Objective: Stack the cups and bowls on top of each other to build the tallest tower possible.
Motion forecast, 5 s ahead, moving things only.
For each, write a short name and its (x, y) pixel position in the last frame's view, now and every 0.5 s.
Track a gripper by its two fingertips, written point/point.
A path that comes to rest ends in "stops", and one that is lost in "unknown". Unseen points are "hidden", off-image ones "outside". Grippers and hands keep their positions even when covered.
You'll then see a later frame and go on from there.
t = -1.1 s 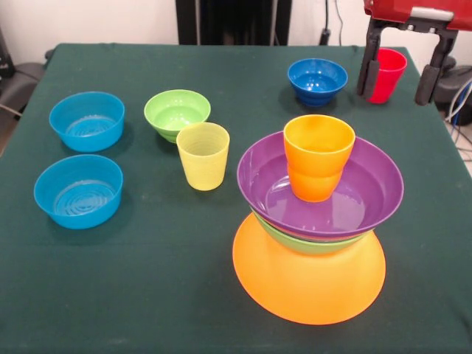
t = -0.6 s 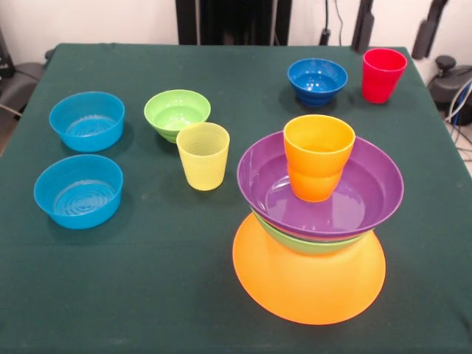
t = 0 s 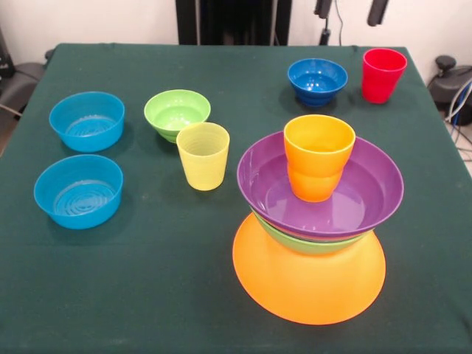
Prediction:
gripper: (374, 22)/(335, 16) (350, 39)/(314, 34) (324, 55)/(291, 49) (305, 78)/(275, 72) (306, 89)/(280, 84) (312, 88)/(288, 82) (319, 92)/(296, 86) (335, 95)/(312, 88) (341, 97)/(319, 89) (339, 101)/(317, 92) (339, 102)/(319, 93)

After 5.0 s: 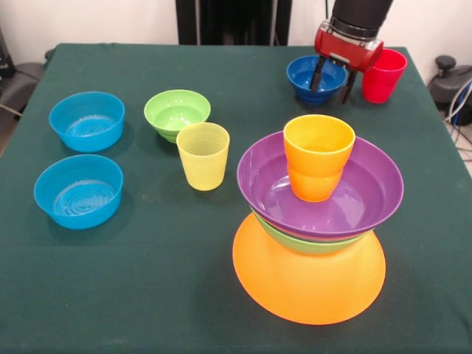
small dark blue bowl: (316, 80) (316, 75) (312, 72) (307, 73) (305, 74) (305, 74) (305, 74) (305, 74) (304, 73) (301, 72) (296, 69)
gripper: (339, 102)/(319, 93) (338, 100)/(318, 90) (343, 97)/(324, 87) (357, 95)/(337, 84) (356, 92)/(336, 82) (347, 91)/(327, 80) (340, 87)/(321, 76) (328, 80)/(311, 68) (326, 82)/(309, 71) (326, 84)/(314, 76) (319, 74)/(319, 74)

